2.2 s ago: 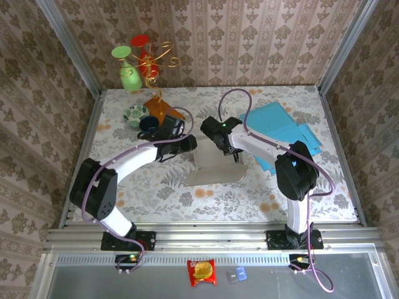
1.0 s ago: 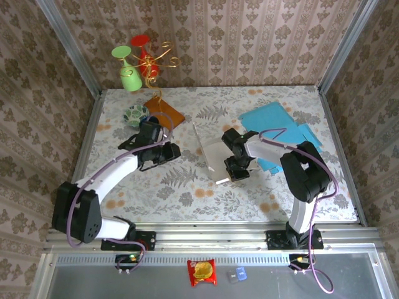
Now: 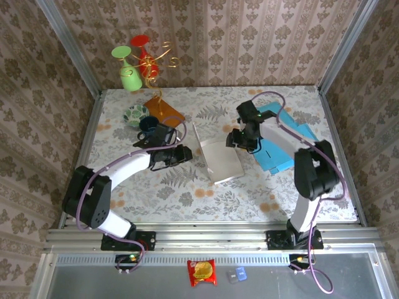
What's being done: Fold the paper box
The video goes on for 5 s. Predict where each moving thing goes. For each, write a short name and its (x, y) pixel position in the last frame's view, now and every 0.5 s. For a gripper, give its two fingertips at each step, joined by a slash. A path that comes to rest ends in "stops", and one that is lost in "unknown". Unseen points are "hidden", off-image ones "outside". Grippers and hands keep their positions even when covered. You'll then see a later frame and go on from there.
white paper box: (219, 158) (217, 158) (214, 155) (211, 149) (211, 153) (211, 153) (211, 152) (211, 151) (213, 146) stops
robot's left gripper: (187, 159)/(191, 157) (189, 157)/(193, 155) (189, 156)/(194, 154) (180, 150)/(185, 148) (180, 151)/(185, 149) (180, 151)/(185, 149) (180, 151)/(185, 149) (176, 151)/(181, 149) (167, 145)/(173, 143) (166, 144)/(172, 143) (174, 136)/(182, 137)
robot's right gripper: (230, 146)/(241, 148) (228, 153)/(237, 154) (232, 159)/(235, 159) (233, 165)/(234, 166) (224, 167)/(229, 173) (234, 139)/(246, 142) (234, 146)/(244, 144) (232, 146)/(238, 145) (236, 154)/(239, 154) (229, 162)/(236, 163) (230, 150)/(242, 150)

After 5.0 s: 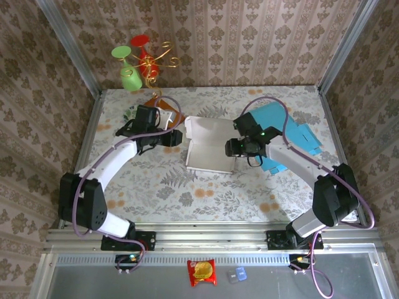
white paper box: (212, 145) (212, 145) (213, 145) (214, 145) (214, 144) (215, 143) (212, 142) (208, 141) (204, 140) (203, 144) (205, 149)
robot's left gripper: (174, 136)/(182, 137) (181, 126)/(188, 129) (185, 124)/(191, 127) (190, 124)/(193, 126) (191, 126)/(192, 127) (192, 126)/(193, 126) (190, 125)/(191, 125) (185, 114)/(185, 114) (183, 122)/(184, 122) (181, 127)/(181, 127) (182, 134)/(183, 134)
robot's right gripper: (230, 150)/(242, 150) (241, 132)/(253, 131) (237, 131)/(247, 129) (236, 129)/(244, 128) (237, 130)/(242, 129) (239, 130)/(240, 130) (236, 126)/(236, 126) (229, 117)/(230, 117) (226, 129)/(226, 129) (224, 135)/(224, 134) (223, 142)/(226, 142)

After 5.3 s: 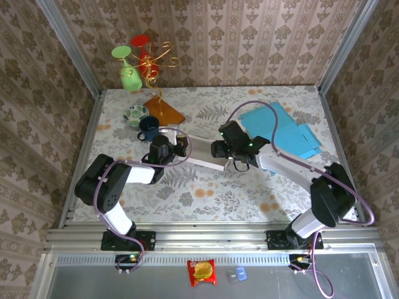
white paper box: (205, 152) (209, 154) (209, 155) (209, 156) (209, 158) (209, 160) (208, 161) stops
robot's left gripper: (186, 137)/(186, 137) (189, 139)/(190, 139) (190, 139)/(191, 139) (191, 140)/(191, 140) (191, 140)/(191, 140) (191, 141)/(192, 141) (187, 146)/(192, 147) (182, 161)/(189, 162) (169, 156)/(176, 154) (179, 149)/(188, 147) (184, 160)/(192, 160)
robot's right gripper: (215, 149)/(229, 148) (218, 147)/(231, 153) (240, 133)/(248, 145) (231, 137)/(236, 148) (227, 147)/(232, 156) (229, 152)/(234, 162) (225, 155)/(229, 162) (225, 162)/(230, 167) (227, 165)/(233, 169) (227, 165)/(236, 171) (227, 167)/(237, 172)

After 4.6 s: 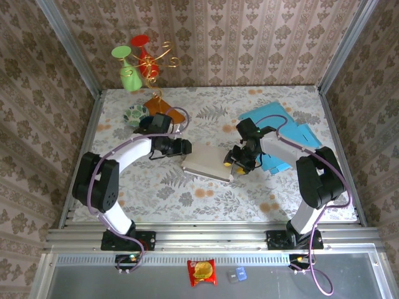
white paper box: (208, 163) (209, 164) (209, 164) (209, 164) (208, 163) (204, 159) (203, 156) (203, 154) (203, 152) (206, 154) (212, 163)
robot's left gripper: (182, 152)/(191, 151) (183, 163)/(191, 163) (183, 164)/(190, 164) (185, 164)/(189, 164) (184, 164)/(187, 163) (181, 162)/(183, 162) (180, 161)/(182, 161) (180, 161)/(183, 160) (174, 146)/(181, 149) (184, 155)/(189, 169) (189, 160)/(192, 175)
robot's right gripper: (227, 165)/(237, 171) (227, 168)/(237, 172) (228, 169)/(236, 173) (228, 168)/(236, 172) (227, 161)/(237, 167) (221, 154)/(228, 160) (216, 154)/(223, 160) (214, 147)/(219, 153) (217, 147)/(219, 151) (222, 147)/(224, 153) (226, 155)/(227, 162)

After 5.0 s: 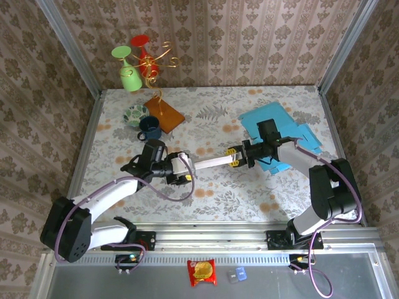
robot's right gripper: (226, 155)/(227, 162) (228, 161)/(230, 171) (237, 147)/(241, 161) (244, 150)/(252, 151) (235, 158)/(245, 153) (233, 160)/(243, 156) (233, 158)/(242, 155) (233, 153)/(242, 149) (233, 153)/(238, 150) stops

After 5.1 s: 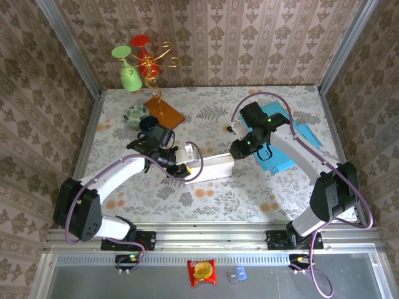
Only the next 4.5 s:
robot's left gripper: (190, 165)/(191, 172) (190, 165)/(191, 172) (190, 165)/(191, 170) (191, 165)/(192, 169) (191, 163)/(192, 168) (188, 158)/(191, 166) (184, 156)/(189, 163) (179, 149)/(184, 152) (177, 160)/(183, 163) (179, 162)/(183, 164)

